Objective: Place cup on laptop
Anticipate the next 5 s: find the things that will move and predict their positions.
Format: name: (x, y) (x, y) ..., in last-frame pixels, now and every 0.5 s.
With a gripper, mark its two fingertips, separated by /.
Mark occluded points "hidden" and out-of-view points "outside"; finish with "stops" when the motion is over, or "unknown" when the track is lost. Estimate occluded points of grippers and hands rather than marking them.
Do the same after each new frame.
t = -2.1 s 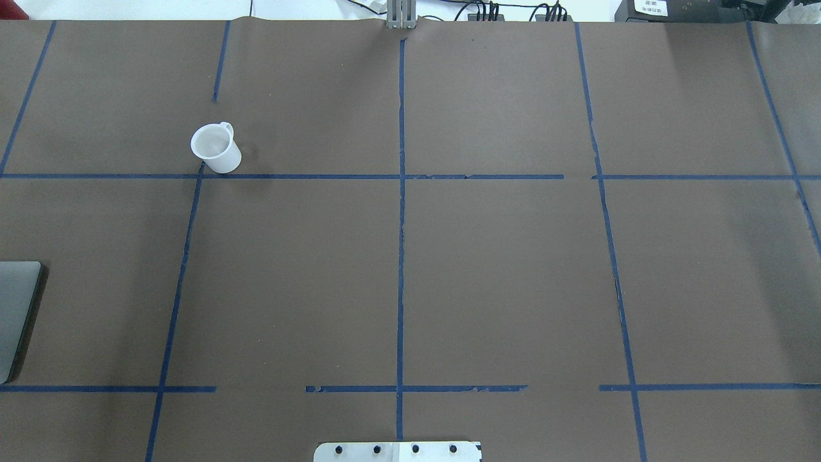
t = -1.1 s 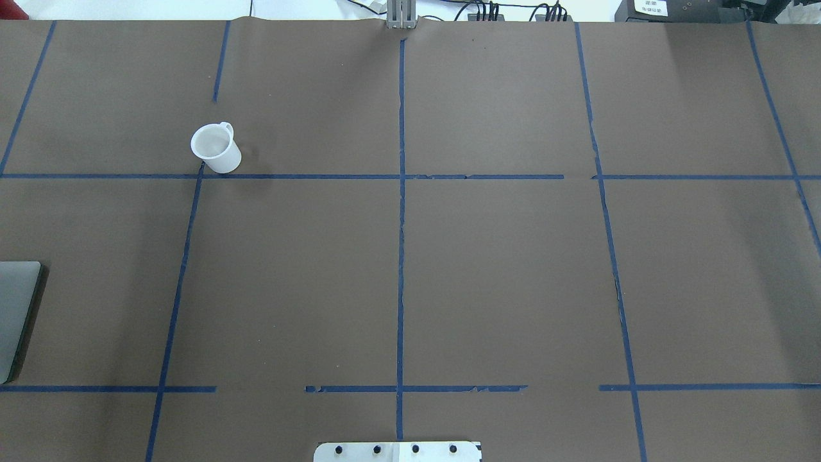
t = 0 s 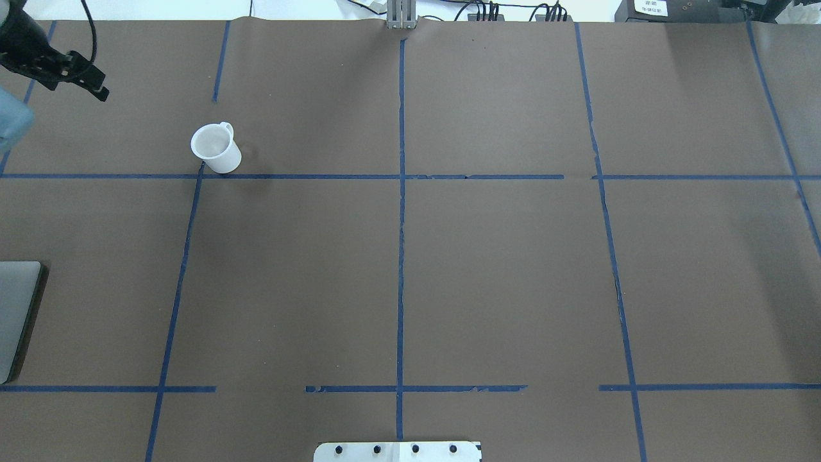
white cup with handle: (217, 148) (217, 148) (217, 148) (217, 148) (215, 149) (206, 154) (193, 150) (152, 96) (55, 82) hidden hidden
black robot gripper: (105, 98)/(55, 87) (188, 99)/(141, 90) (235, 123)/(194, 117) (245, 136)/(209, 131) (241, 141)/(213, 135) (230, 143)/(211, 139) (215, 137)/(205, 135) (175, 83)/(165, 81) (88, 69)/(76, 67) outside outside

